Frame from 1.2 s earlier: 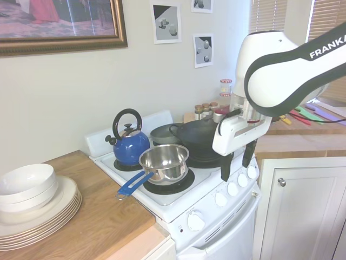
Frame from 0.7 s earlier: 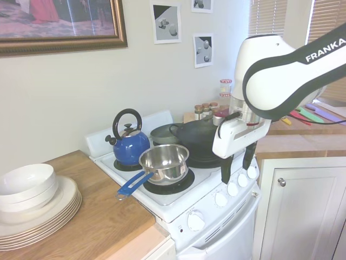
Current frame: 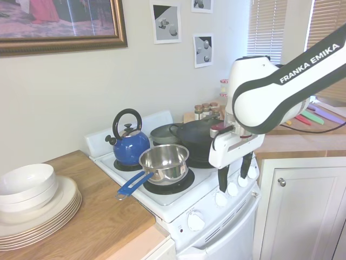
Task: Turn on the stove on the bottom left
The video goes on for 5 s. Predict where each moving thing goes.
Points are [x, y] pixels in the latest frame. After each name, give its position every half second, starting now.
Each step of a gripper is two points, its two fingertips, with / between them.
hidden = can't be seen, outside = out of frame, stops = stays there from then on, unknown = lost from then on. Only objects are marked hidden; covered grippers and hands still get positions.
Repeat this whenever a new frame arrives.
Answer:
gripper: [242, 178]/[225, 189] [238, 181]/[221, 191] [237, 181]/[220, 190] [235, 182]/[218, 191] [232, 185]/[222, 191] [228, 187]/[225, 189] [226, 189]/[226, 189] [222, 189]/[222, 189] [223, 189]/[223, 189] [223, 186]/[223, 186] [222, 192]/[222, 192]

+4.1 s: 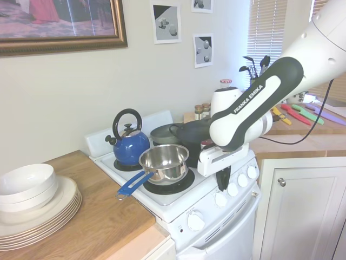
gripper: [223, 189]/[223, 189] [223, 187]/[223, 187] [222, 193]/[222, 193] [220, 197]/[220, 197] [220, 204]/[220, 204] [221, 204]/[221, 204] [222, 207]/[222, 207] [215, 210]/[215, 210] [224, 201]/[224, 201] [226, 200]/[225, 200] [229, 198]/[221, 202]

